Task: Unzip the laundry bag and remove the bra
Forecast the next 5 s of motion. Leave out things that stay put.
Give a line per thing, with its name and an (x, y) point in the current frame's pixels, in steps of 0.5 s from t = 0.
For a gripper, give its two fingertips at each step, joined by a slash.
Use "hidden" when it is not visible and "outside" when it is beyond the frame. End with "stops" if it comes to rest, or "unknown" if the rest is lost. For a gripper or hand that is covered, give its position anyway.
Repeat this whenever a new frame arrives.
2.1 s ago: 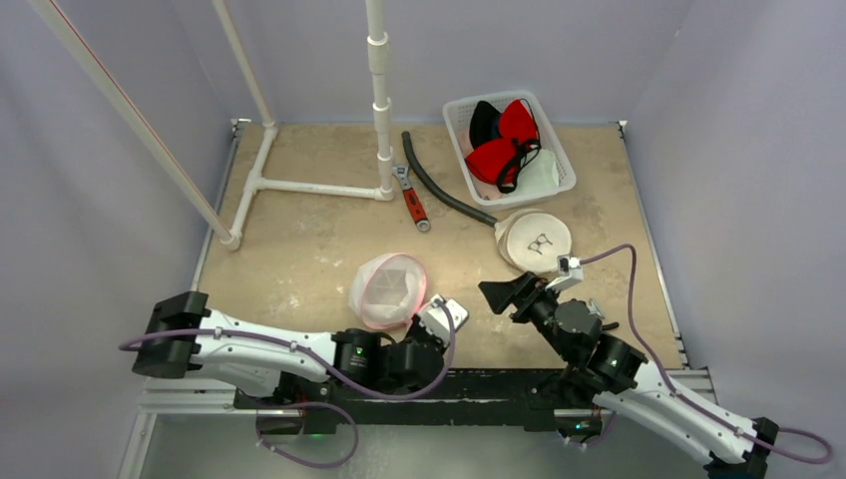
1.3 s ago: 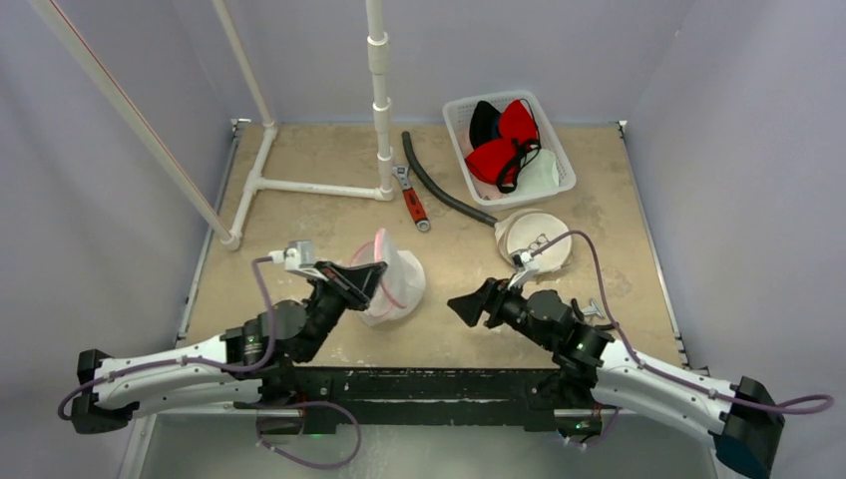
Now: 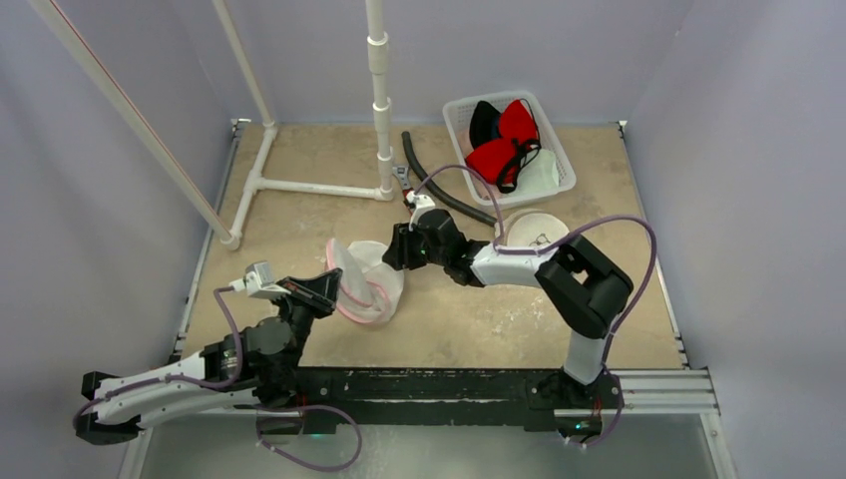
white mesh laundry bag with pink trim: (365, 282) (375, 281) (400, 292) (394, 295) (390, 299) (390, 298) (393, 295) (400, 283) (389, 273) (388, 282) (412, 298)
robot's left gripper: (338, 268)/(339, 268) (349, 273)/(350, 272) (359, 283)/(360, 282) (346, 289)/(363, 284) (304, 280)/(325, 267) (309, 289)/(329, 278) (312, 291)/(332, 280) (312, 291)/(332, 280) (290, 277)/(306, 264) (276, 270)/(291, 256) (299, 279)/(318, 267)
robot's right gripper: (384, 258)/(396, 254) (412, 275)/(412, 275) (448, 293)/(449, 293) (419, 276)/(432, 272) (399, 282)/(412, 276) (391, 297)/(407, 289) (401, 292)/(402, 291) (402, 267)/(402, 267) (393, 243)/(394, 243) (381, 243)/(381, 243) (431, 289)/(431, 289)

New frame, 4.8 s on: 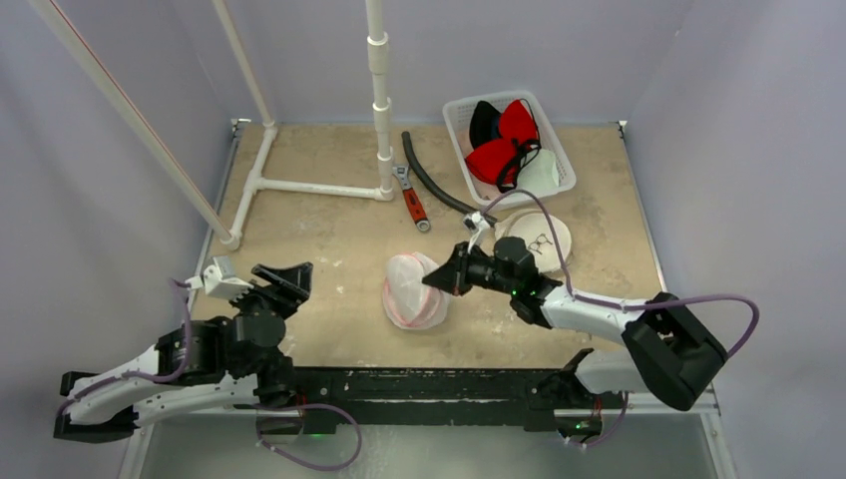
white mesh laundry bag with pink trim: (415, 292) (411, 305) (425, 300) (443, 292) (446, 289) (437, 273) (414, 292) (420, 294) stops
robot's left gripper: (291, 275)/(308, 263) (310, 279)/(329, 267) (325, 285)/(346, 275) (327, 288)/(347, 279) (332, 287)/(352, 278) (330, 285)/(350, 276) (327, 283)/(347, 274) (328, 284)/(348, 275) (361, 300)/(377, 297) (384, 298)/(393, 295) (382, 307)/(387, 305)
robot's right gripper: (424, 278)/(424, 278) (437, 286)/(437, 286) (439, 266)/(439, 266) (445, 287)/(446, 287) (455, 274)/(455, 274) (435, 238)/(436, 238) (443, 275)/(443, 275) (445, 274)/(456, 271) (434, 267)/(449, 259) (441, 274)/(458, 269) (442, 277)/(459, 272)

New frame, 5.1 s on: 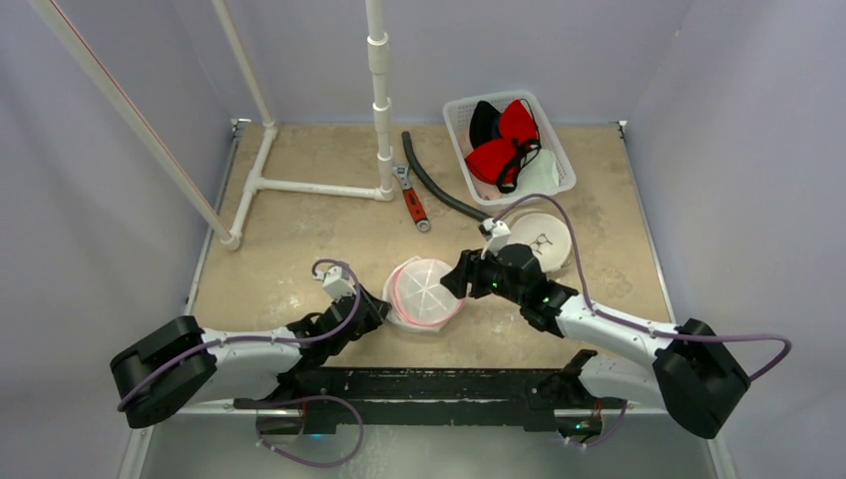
white mesh laundry bag with pink trim: (424, 294) (420, 294) (416, 296) (416, 296) (412, 296) (404, 296) stops
robot's left gripper: (384, 305)/(388, 303) (387, 304)/(390, 303) (374, 309)/(378, 307) (375, 283)/(381, 281) (416, 301)/(419, 299) (403, 306)/(406, 305) (398, 293)/(402, 291) (378, 286)/(383, 284) (352, 283)/(357, 281) (345, 287)/(351, 285) (346, 289)/(351, 287)
robot's right gripper: (441, 279)/(459, 274) (431, 295)/(440, 291) (424, 289)/(439, 283) (428, 273)/(445, 267) (447, 272)/(465, 269) (445, 278)/(463, 275) (441, 279)/(463, 274) (413, 287)/(426, 280) (393, 290)/(405, 284) (391, 288)/(402, 283) (408, 270)/(421, 262)

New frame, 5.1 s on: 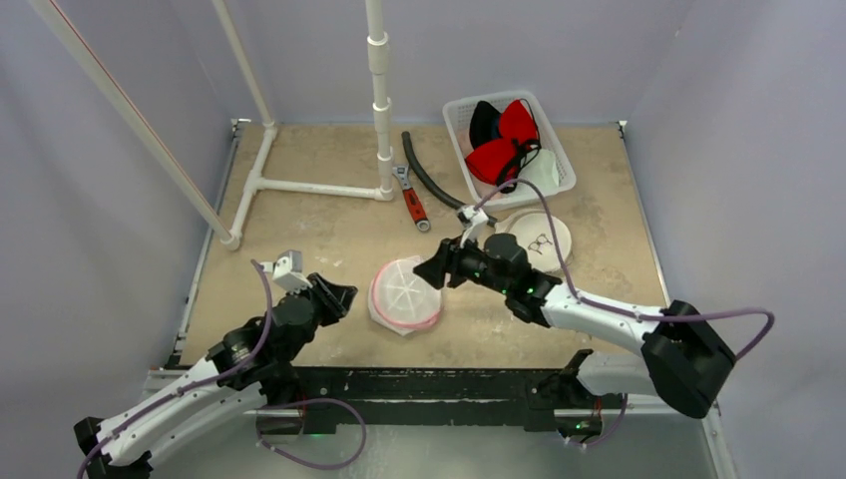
robot's left gripper: (348, 290)/(354, 288) (374, 295)/(380, 294) (383, 292)/(389, 291) (382, 289)/(388, 287) (382, 291)/(388, 289) (378, 296)/(384, 294) (371, 301)/(376, 300) (375, 299)/(380, 297) stops
robot's right gripper: (415, 268)/(429, 261) (436, 297)/(449, 294) (434, 298)/(438, 297) (438, 285)/(438, 285) (442, 286)/(452, 284) (426, 269)/(439, 263) (408, 279)/(423, 271) (405, 289)/(420, 280) (416, 279)/(416, 279) stops

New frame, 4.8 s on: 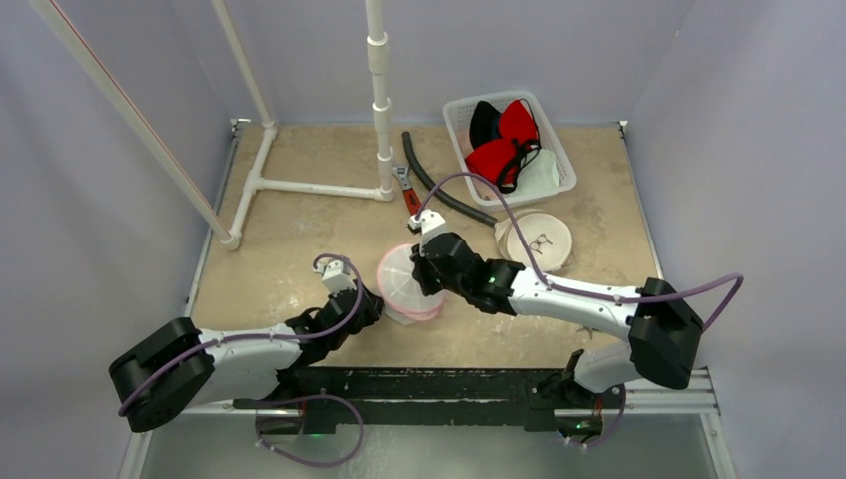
white mesh laundry bag with pink trim: (411, 283) (414, 287) (412, 290) (413, 288) (413, 287) (407, 284) (396, 280) (394, 279) (394, 279) (401, 275) (422, 262)
robot's left gripper: (378, 300)/(383, 299) (373, 304)/(378, 303) (365, 308)/(369, 307) (381, 276)/(387, 275) (437, 287)/(440, 286) (428, 288)/(431, 287) (428, 289)/(431, 288) (407, 256)/(412, 255) (357, 295)/(380, 288) (368, 299)/(388, 292) (403, 287)/(421, 283)
robot's right gripper: (414, 273)/(414, 273) (412, 280)/(412, 280) (407, 286)/(412, 283) (413, 263)/(436, 253) (466, 275)/(485, 271) (468, 271)/(485, 266) (470, 273)/(487, 268) (472, 268)/(492, 263) (467, 273)/(487, 266) stops

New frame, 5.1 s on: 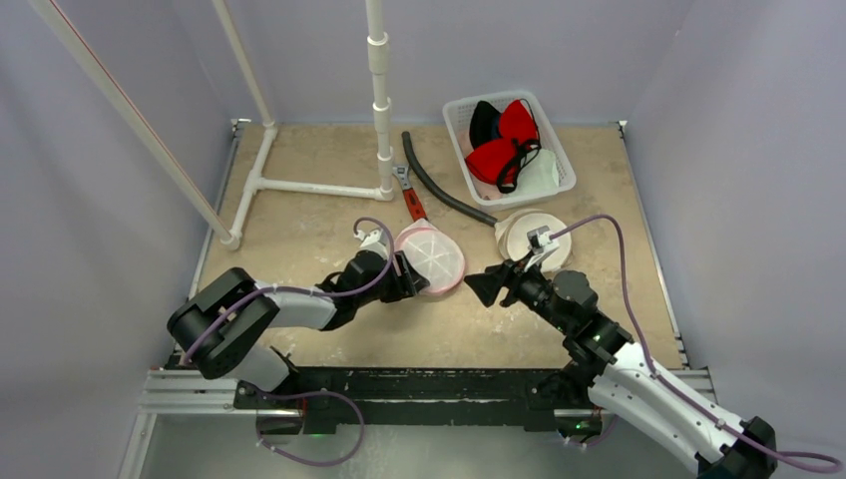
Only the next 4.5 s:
robot's left gripper: (410, 286)/(427, 282) (428, 285)/(445, 284) (394, 253)/(416, 252) (318, 248)/(349, 242) (277, 250)/(316, 237) (271, 252)/(311, 242) (258, 261)/(293, 245) (263, 243)/(301, 235) (275, 235)/(313, 230) (271, 233)/(308, 225)
robot's right gripper: (465, 276)/(484, 268) (465, 274)/(485, 266) (474, 250)/(503, 240) (496, 234)/(520, 232) (496, 217)/(516, 226) (472, 216)/(501, 216) (488, 217)/(517, 210) (483, 230)/(512, 222) (478, 228)/(508, 222) (494, 185)/(532, 189)

